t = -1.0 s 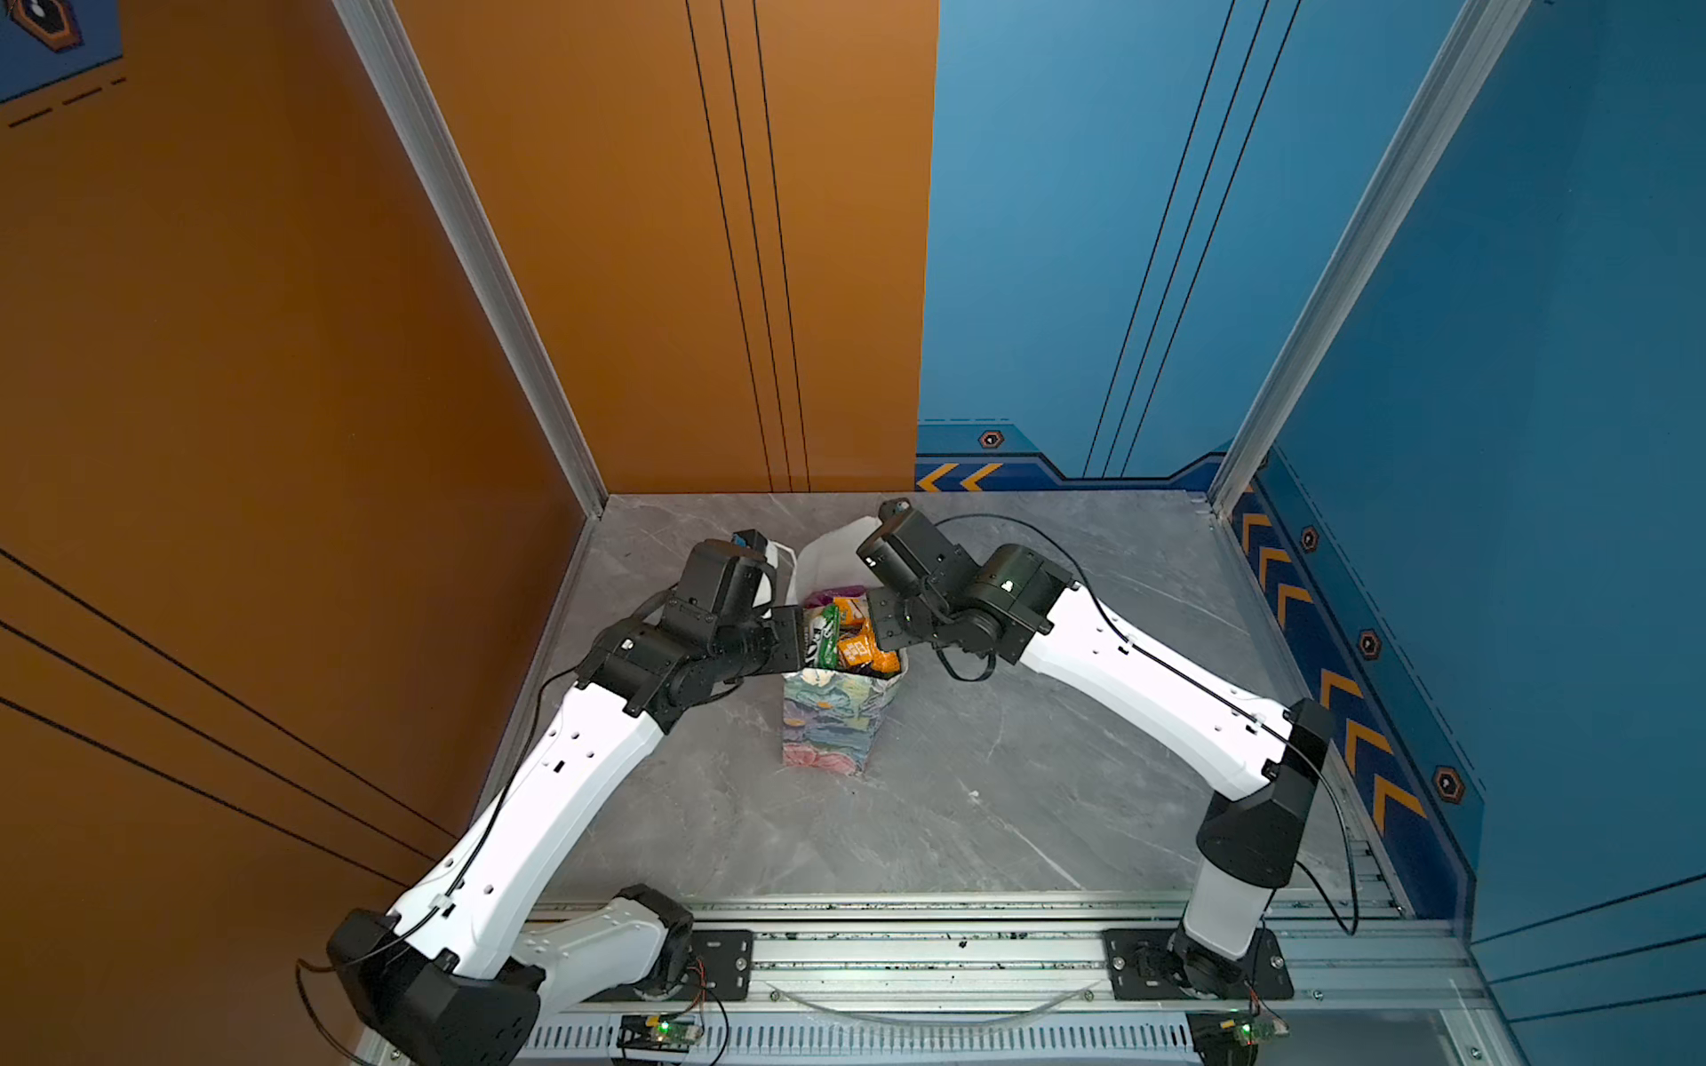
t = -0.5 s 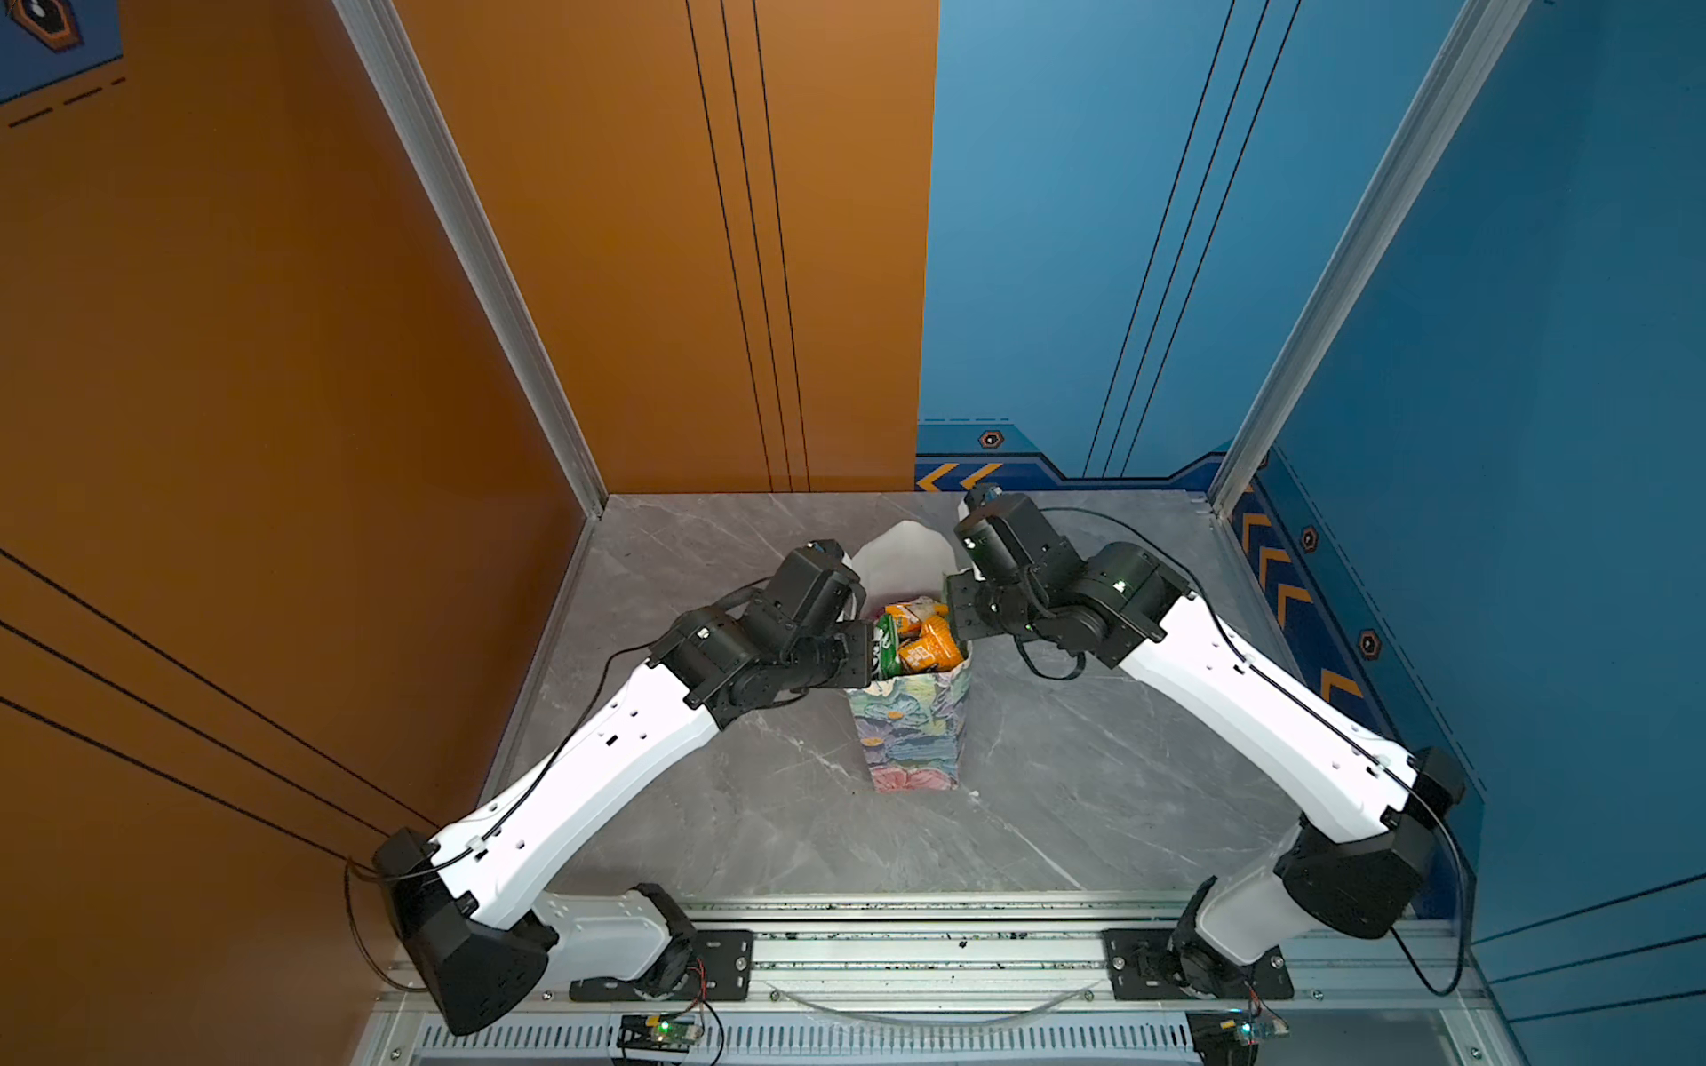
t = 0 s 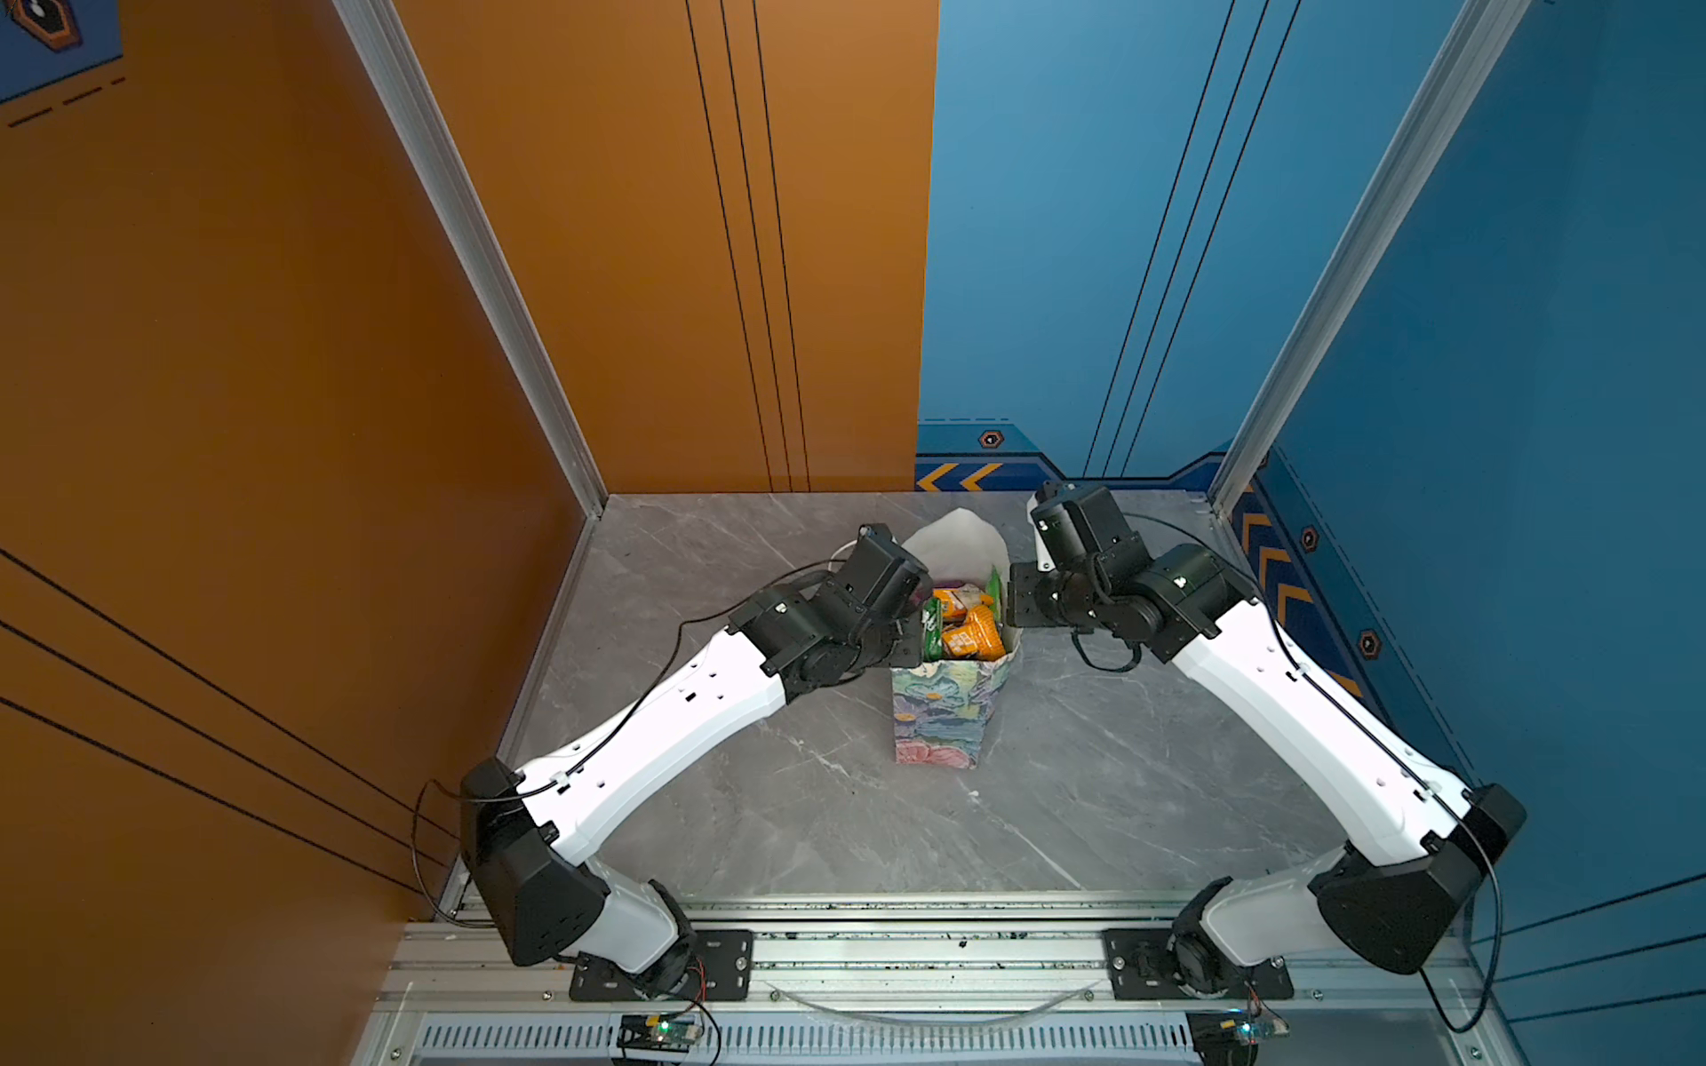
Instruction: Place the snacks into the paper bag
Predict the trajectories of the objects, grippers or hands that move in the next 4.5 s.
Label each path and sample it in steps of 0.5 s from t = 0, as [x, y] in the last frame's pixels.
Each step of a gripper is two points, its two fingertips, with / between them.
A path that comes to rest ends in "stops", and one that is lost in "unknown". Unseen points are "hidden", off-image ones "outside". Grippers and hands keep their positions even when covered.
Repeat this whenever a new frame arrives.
robot's left gripper: [904, 629]/[904, 629] [904, 608]/[931, 606] [863, 596]/[920, 589] [788, 606]/[862, 594] [671, 652]/[739, 621] [655, 667]/[724, 644] [648, 660]/[717, 645] [669, 656]/[734, 654] [655, 644]/[719, 636] [656, 644]/[719, 636]
robot's right gripper: [1017, 591]/[1019, 591] [1013, 593]/[1016, 593] [1007, 583]/[1041, 584] [1014, 575]/[1087, 581] [1145, 594]/[1222, 615] [1161, 641]/[1239, 668] [1142, 666]/[1217, 685] [1123, 663]/[1194, 676] [1109, 644]/[1175, 653] [1109, 640]/[1175, 648]

